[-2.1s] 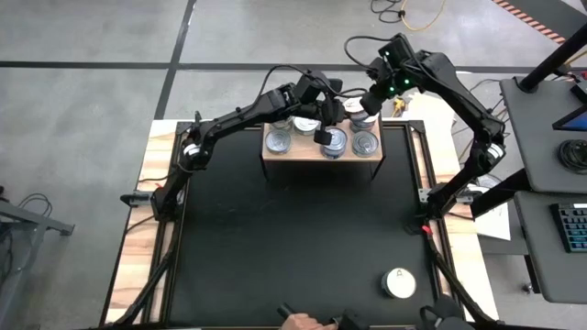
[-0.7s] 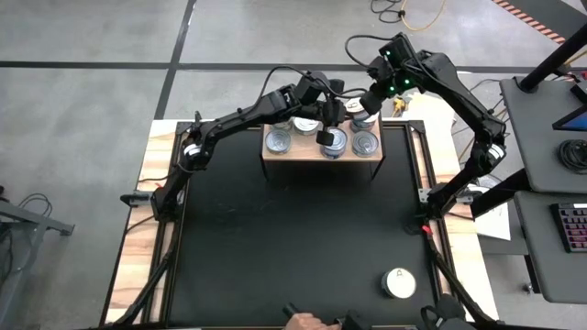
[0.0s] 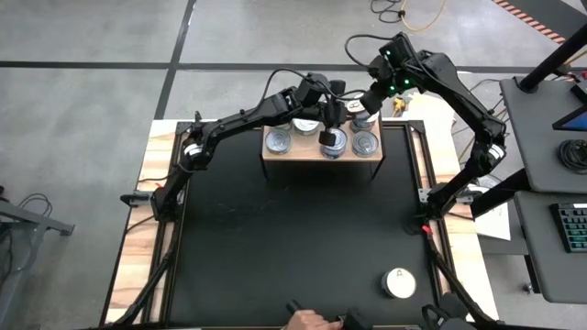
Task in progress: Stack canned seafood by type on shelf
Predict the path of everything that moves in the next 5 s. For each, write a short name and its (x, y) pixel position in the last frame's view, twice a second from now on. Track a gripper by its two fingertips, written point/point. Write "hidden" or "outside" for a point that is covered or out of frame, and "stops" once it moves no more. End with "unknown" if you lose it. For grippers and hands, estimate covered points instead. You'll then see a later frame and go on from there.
left gripper: (353, 116)/(353, 114) (354, 116)/(354, 114) (355, 116)/(355, 114) (356, 116)/(356, 114) (356, 115)/(356, 113) (356, 115)/(356, 113) (355, 113)/(355, 111) (348, 119)/(348, 117) (337, 130)/(337, 128) (331, 155)/(331, 153) (323, 180)/(323, 178)
right gripper: (359, 113)/(353, 99) (359, 113)/(353, 99) (359, 113)/(353, 99) (359, 113)/(354, 99) (361, 112)/(355, 98) (362, 112)/(357, 97) (365, 111)/(359, 98) (367, 110)/(363, 101) (370, 110)/(369, 105) (370, 138)/(370, 135) (369, 177)/(369, 173)

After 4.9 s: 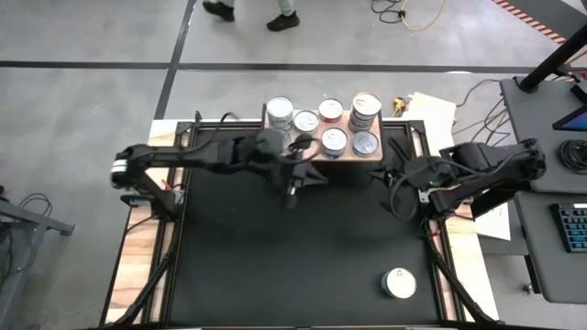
left gripper: (328, 182)/(328, 180) (298, 177)/(298, 175) (275, 179)/(275, 177) (266, 168)/(266, 166) (263, 165)/(262, 163) (254, 155)/(253, 153) stops
right gripper: (369, 176)/(369, 172) (368, 181)/(368, 177) (332, 171)/(333, 168) (334, 128)/(335, 125) (329, 108)/(327, 105) (326, 105)/(324, 103) (327, 105)/(325, 104) stops

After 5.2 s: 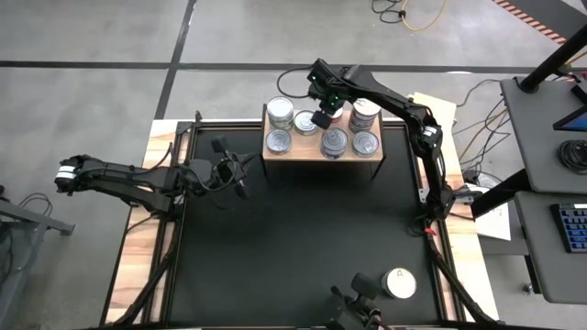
left gripper: (259, 155)/(258, 153) (259, 155)/(258, 153) (259, 155)/(258, 153) (259, 155)/(258, 153) (259, 155)/(258, 153) (259, 155)/(258, 153) (258, 159)/(257, 157) (269, 187)/(269, 185) (279, 211)/(279, 209) (288, 225)/(288, 223) (297, 232)/(297, 231)
right gripper: (331, 105)/(328, 103) (332, 105)/(329, 104) (333, 107)/(330, 105) (333, 110)/(330, 108) (333, 113)/(330, 111) (333, 115)/(330, 114) (335, 111)/(332, 109) (318, 134)/(318, 131) (329, 211)/(329, 208) (349, 255)/(353, 248) (375, 276)/(384, 263)

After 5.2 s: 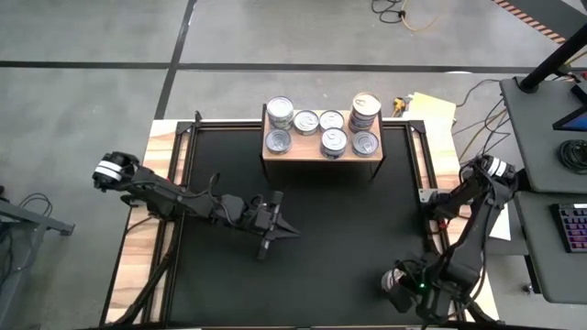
blue and red label can: (400, 283) (398, 283) (374, 271) (359, 254) stops
silver-lidded seafood can: (395, 282) (395, 282) (372, 271) hidden (359, 254) stops
left gripper: (301, 236)/(301, 234) (308, 238)/(308, 237) (308, 238)/(308, 237) (307, 231)/(307, 229) (311, 232)/(311, 230) (314, 234)/(314, 232) (316, 238)/(316, 236) (314, 250)/(314, 248) (317, 258)/(317, 256) (324, 259)/(324, 258) (332, 259)/(332, 256)
right gripper: (386, 285)/(396, 269) (385, 285)/(395, 269) (361, 274)/(371, 258) (336, 253)/(341, 237) (342, 235)/(345, 224) (347, 234)/(349, 228) (351, 244)/(351, 241) (351, 248)/(352, 245) (350, 253)/(351, 251) (362, 255)/(362, 252) (372, 257)/(373, 254)

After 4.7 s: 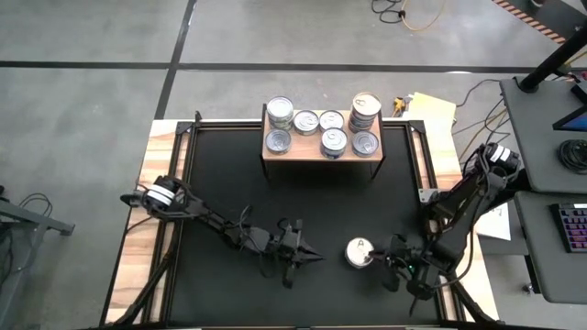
left gripper: (326, 259)/(326, 258) (337, 258)/(337, 256) (348, 257)/(348, 254) stops
right gripper: (368, 255)/(369, 252) (375, 258)/(376, 256) (382, 262)/(382, 259) (380, 261)/(381, 258) (378, 261)/(379, 258) (375, 262)/(376, 259) (370, 260)/(371, 258) (366, 260)/(371, 250) (363, 260)/(371, 245) stops

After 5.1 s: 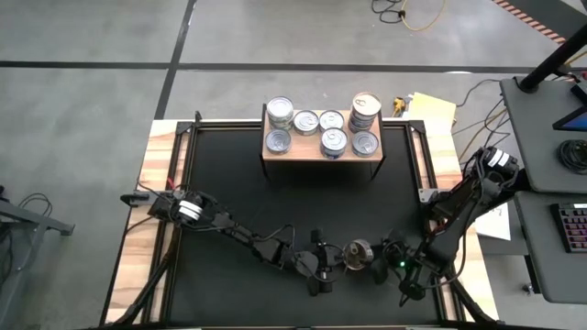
blue and red label can: (358, 254) (357, 254) (356, 250) (354, 244) (348, 253) (343, 250) (341, 253) (339, 256) (337, 259) (335, 259) (327, 249)
left gripper: (348, 259)/(348, 257) (348, 259)/(348, 257) (345, 267)/(345, 264) (338, 282)/(338, 280) (312, 278)/(313, 271) (315, 250)/(314, 244) (319, 257)/(318, 243) (323, 264)/(323, 243) (327, 270)/(327, 242) (330, 270)/(330, 247) (325, 261)/(323, 239)
right gripper: (361, 262)/(370, 244) (359, 263)/(366, 244) (357, 260)/(364, 241) (355, 252)/(362, 236) (349, 262)/(355, 244) (347, 259)/(350, 242) (345, 263)/(349, 244) (343, 267)/(347, 246) (341, 270)/(345, 247) (340, 271)/(343, 245) (355, 271)/(356, 243)

